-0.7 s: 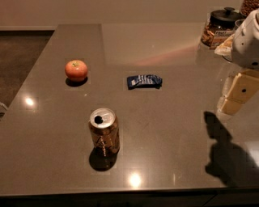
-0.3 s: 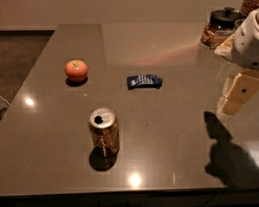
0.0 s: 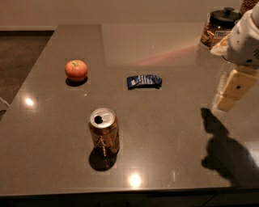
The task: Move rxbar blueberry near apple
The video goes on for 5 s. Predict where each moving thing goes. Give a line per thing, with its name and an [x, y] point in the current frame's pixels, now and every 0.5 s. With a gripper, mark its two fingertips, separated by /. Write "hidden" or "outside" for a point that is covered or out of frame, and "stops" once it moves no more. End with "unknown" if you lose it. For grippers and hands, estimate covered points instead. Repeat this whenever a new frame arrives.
blue snack bar: [144, 81] [144, 81] [144, 81] [144, 81] [144, 81] [144, 81] [143, 81] [139, 81] [132, 81] [118, 77] [109, 75]
robot gripper: [216, 114]/[211, 52] [200, 109]/[196, 54] [185, 103]/[181, 56] [170, 98]/[167, 57] [160, 96]/[156, 59] [151, 94]/[148, 63] [145, 89]/[143, 71] [140, 82]/[138, 74] [133, 75]/[131, 72] [119, 70]/[118, 68] [110, 68]/[108, 65]

